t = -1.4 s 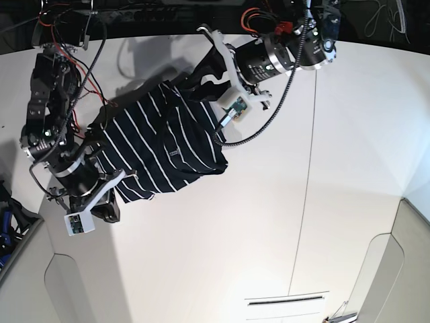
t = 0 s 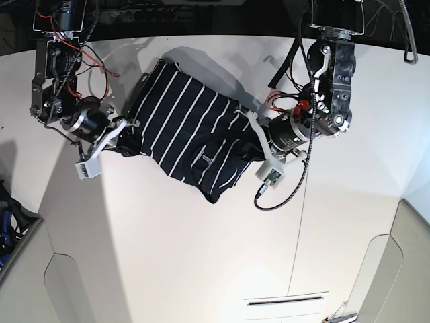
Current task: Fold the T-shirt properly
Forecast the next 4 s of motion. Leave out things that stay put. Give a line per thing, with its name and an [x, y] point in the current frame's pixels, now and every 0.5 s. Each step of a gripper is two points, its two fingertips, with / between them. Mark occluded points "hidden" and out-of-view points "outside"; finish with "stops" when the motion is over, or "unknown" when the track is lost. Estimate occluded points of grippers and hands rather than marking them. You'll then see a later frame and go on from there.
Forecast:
navy white-striped T-shirt: [193, 131] [195, 129] [196, 135] [200, 135] stops
robot's left gripper: [238, 157]/[232, 152] [249, 112]/[243, 108] [241, 128]/[236, 124] [237, 168]/[232, 165] [267, 169]/[263, 167] [308, 92]/[304, 89] outside outside outside
robot's right gripper: [135, 155]/[134, 155] [113, 163]/[113, 163] [141, 156]/[140, 156] [170, 126]/[170, 126] [155, 135]/[155, 135] [126, 89]/[126, 90] [116, 6]/[116, 6] outside outside

